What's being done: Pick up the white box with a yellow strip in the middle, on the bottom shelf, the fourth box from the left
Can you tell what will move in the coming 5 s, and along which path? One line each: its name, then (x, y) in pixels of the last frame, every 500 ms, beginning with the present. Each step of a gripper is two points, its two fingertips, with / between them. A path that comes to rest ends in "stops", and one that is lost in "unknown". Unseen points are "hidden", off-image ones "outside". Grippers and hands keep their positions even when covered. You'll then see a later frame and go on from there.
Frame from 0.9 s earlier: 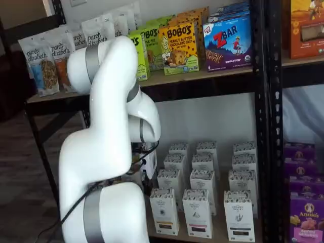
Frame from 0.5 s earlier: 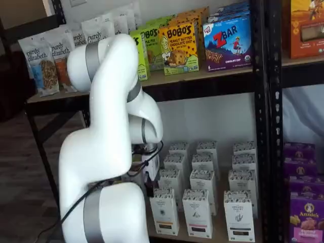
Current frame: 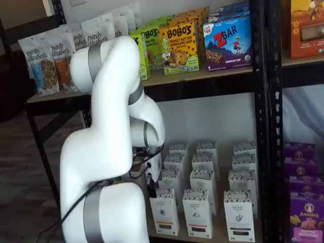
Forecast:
gripper: (153, 192)/(158, 176) (156, 191)/(161, 177) (158, 192)/(163, 178) (160, 192)/(165, 178) (162, 194)/(166, 180) (164, 196)/(168, 182) (166, 198)/(170, 184) (166, 201)/(170, 187) (166, 200)/(170, 189) stops

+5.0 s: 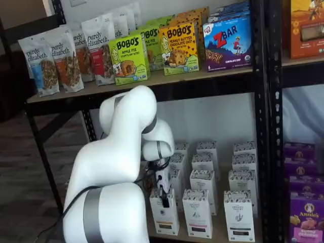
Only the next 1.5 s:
white box with yellow strip: (165, 212) (165, 211) (163, 215) (159, 219)
gripper: (166, 200)/(169, 190) (166, 199)/(169, 191) (163, 203)/(165, 194) (159, 205)/(162, 197)

